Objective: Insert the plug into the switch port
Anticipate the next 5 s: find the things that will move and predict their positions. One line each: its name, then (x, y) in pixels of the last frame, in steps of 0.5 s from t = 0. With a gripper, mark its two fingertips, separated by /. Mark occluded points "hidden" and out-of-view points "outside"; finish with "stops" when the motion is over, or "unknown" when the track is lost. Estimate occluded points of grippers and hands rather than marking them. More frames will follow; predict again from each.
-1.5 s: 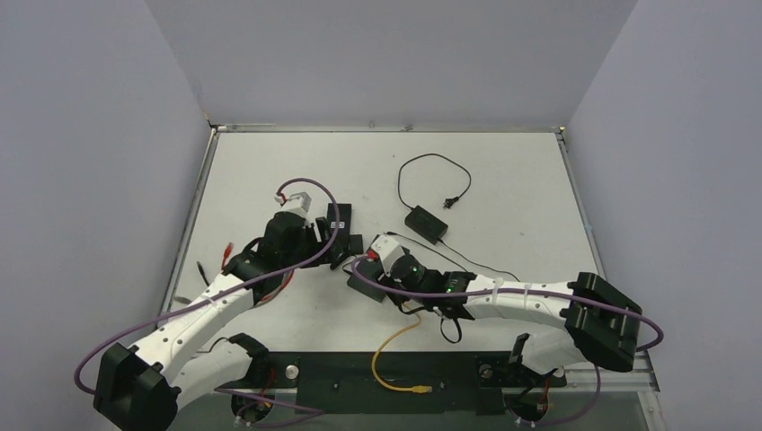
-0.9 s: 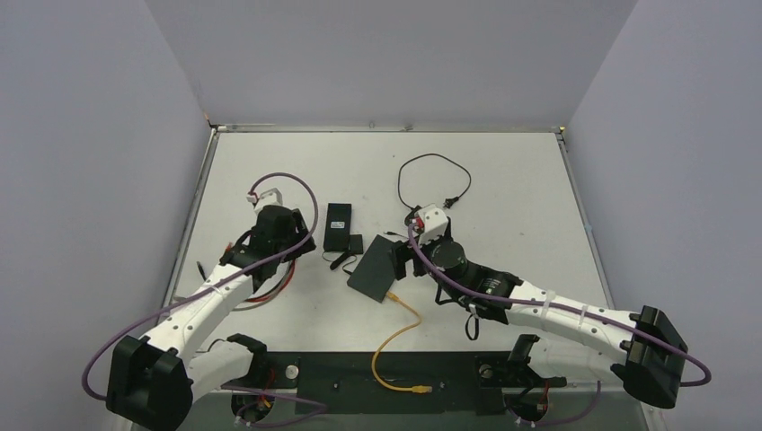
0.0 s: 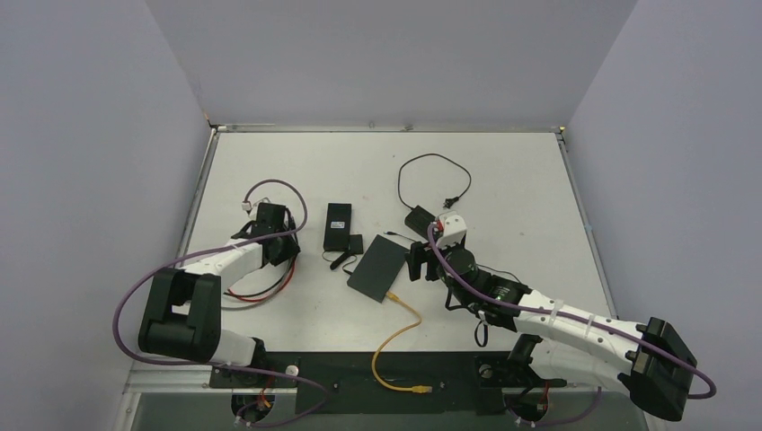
grey ethernet cable: (248, 298) (267, 293) (286, 289) (306, 289) (323, 300) (334, 303) (342, 304) stops
robot's left gripper: (286, 255)/(294, 251) (290, 251)/(292, 250) (293, 241)/(295, 240) (337, 248)/(339, 248) (354, 269)/(355, 269) (362, 273)/(363, 273) (364, 276)/(366, 277) (362, 271)/(364, 272) stops
robot's right gripper: (406, 254)/(434, 245) (406, 255)/(433, 246) (405, 256)/(433, 246) (398, 257)/(430, 245) (388, 252)/(416, 244) (378, 251)/(402, 248) (372, 242)/(394, 242) (370, 244)/(388, 245) (366, 241)/(381, 241) (367, 239)/(376, 239) (366, 239)/(374, 239)

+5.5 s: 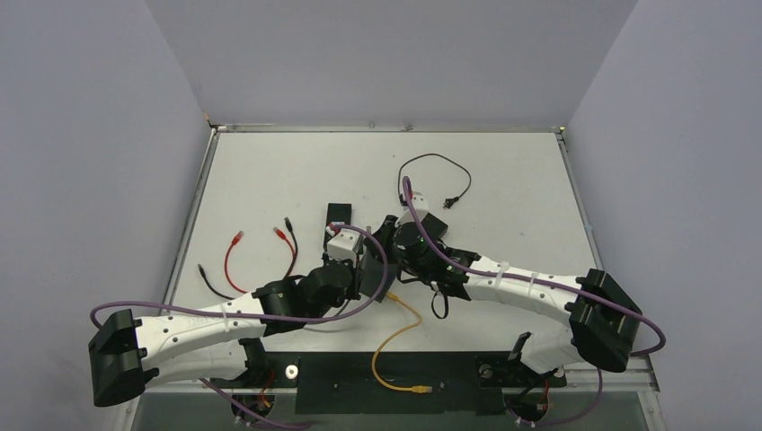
grey ethernet cable: (345, 305) (351, 301) (382, 273) (422, 268) (460, 263) (450, 271) (525, 242) (528, 256) (507, 276) (495, 293) (490, 306)
robot's left gripper: (361, 269)/(363, 270) (355, 266)/(367, 270) (321, 254)/(339, 257) (312, 253)/(331, 254) (323, 254)/(342, 257) (324, 252)/(343, 255) (323, 253)/(341, 255) (327, 253)/(346, 256) (326, 253)/(344, 254) (332, 253)/(348, 253) (336, 256)/(351, 255)
robot's right gripper: (367, 241)/(371, 241) (368, 240)/(372, 240) (404, 202)/(409, 202) (521, 172)/(526, 173) (465, 215)/(471, 213) (448, 235)/(453, 232) (571, 183)/(578, 185) (522, 195)/(528, 195) (450, 241)/(454, 237) (430, 269)/(433, 265) (415, 282)/(418, 278)

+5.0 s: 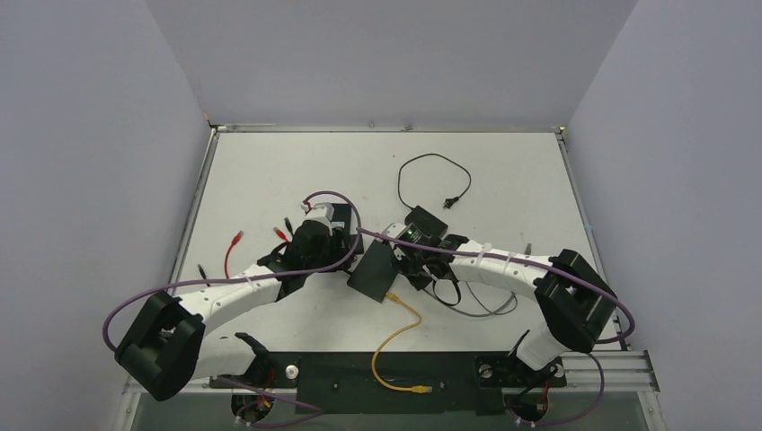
flat dark network switch: (377, 269) (376, 268) (374, 268) (373, 268) (373, 268) (372, 268) (370, 269) (369, 274) (369, 278) stops
grey ethernet cable: (489, 307) (478, 315) stops
robot's left gripper: (336, 256)/(352, 255) (344, 256)/(359, 255) (353, 258)/(367, 257) (357, 256)/(370, 256) (358, 256)/(371, 256) (360, 256)/(371, 256) (358, 259)/(369, 259) (356, 265)/(368, 267) (354, 272)/(365, 274) (353, 277)/(364, 279) (352, 280)/(363, 282)
robot's right gripper: (413, 284)/(416, 280) (400, 293)/(403, 290) (401, 289)/(404, 286) (400, 289)/(403, 286) (399, 289)/(402, 285) (398, 288)/(401, 284) (397, 287)/(400, 284) (396, 289)/(399, 285) (395, 292)/(397, 288) stops

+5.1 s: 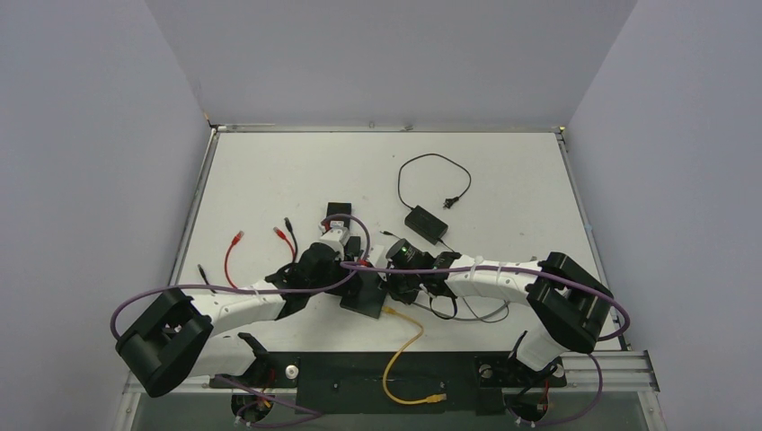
flat dark network switch: (368, 285) (367, 287) (373, 278) (381, 267) (385, 260) (393, 239) (407, 205) (395, 172) (382, 152) (372, 159) (370, 162)
grey ethernet cable: (476, 312) (476, 311) (475, 305) (474, 298) (474, 292) (472, 278) (469, 256) (458, 226) (450, 204) stops
yellow ethernet cable: (402, 360) (404, 360) (393, 343) (378, 323) (364, 310) (357, 278) (356, 227) (347, 188) (341, 163) (345, 178) (361, 207)
small black wall adapter: (352, 245) (351, 246) (353, 245) (355, 243) (357, 240) (359, 235) (361, 228) (360, 225) (360, 222) stops
robot's left gripper: (352, 280)/(363, 282) (350, 285)/(361, 287) (342, 270)/(360, 274) (319, 254)/(340, 255) stops
robot's right gripper: (392, 297)/(394, 293) (392, 299)/(394, 295) (390, 285)/(393, 280) (399, 262)/(402, 259) (404, 256)/(407, 252) (410, 251)/(414, 248) (423, 196)/(428, 193) (404, 165)/(408, 163) (394, 131)/(398, 129) (380, 151)/(382, 149) (390, 169)/(393, 167)

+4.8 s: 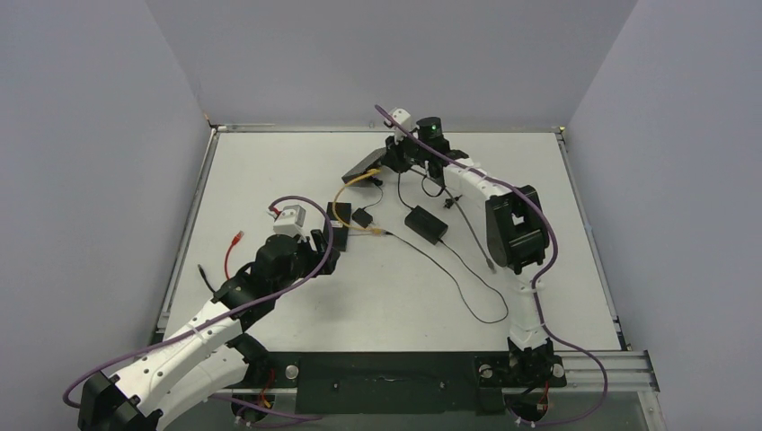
flat dark network switch: (368, 166) (375, 156) (377, 156) (379, 156) (380, 156) (380, 156) (380, 156) (380, 156) (380, 156) (386, 157) (387, 157)
yellow ethernet cable: (352, 205) (377, 212) (382, 212) (383, 212) (383, 212) (383, 212) (384, 212) (388, 211) (402, 203) (424, 191) (429, 193)
robot's right gripper: (383, 162)/(385, 160) (395, 163)/(399, 160) (394, 163)/(418, 153) (394, 164)/(424, 150) (387, 226)/(412, 213) (371, 233)/(392, 221) (369, 228)/(382, 221) (371, 227)/(374, 225) (380, 205)/(382, 204) (417, 186)/(420, 184) (415, 185)/(431, 178)

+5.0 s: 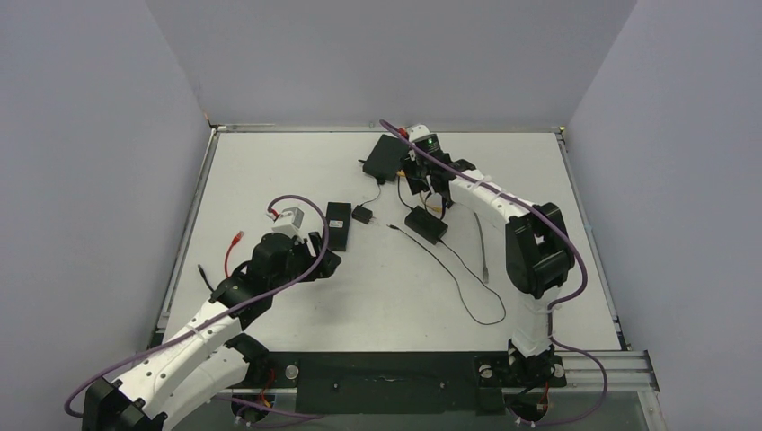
thin black barrel-plug cord: (461, 279) (461, 279) (461, 279) (461, 279) (461, 279) (461, 279) (457, 284) (454, 290) (453, 303) (459, 307) (460, 307)
robot's left gripper: (319, 260)/(338, 258) (322, 259)/(341, 258) (321, 259)/(340, 257) (320, 260)/(339, 258) (318, 258)/(337, 256) (317, 258)/(336, 254) (314, 257)/(335, 251) (313, 250)/(335, 243) (315, 237)/(339, 232) (318, 238)/(342, 235) (323, 238)/(347, 236)
robot's right gripper: (415, 185)/(431, 178) (413, 199)/(433, 189) (403, 222)/(422, 208) (395, 241)/(409, 227) (396, 239)/(410, 228) (398, 239)/(413, 230) (400, 238)/(405, 235) (395, 245)/(397, 244) (388, 275)/(390, 273) (400, 282)/(402, 280) (401, 282)/(403, 281)

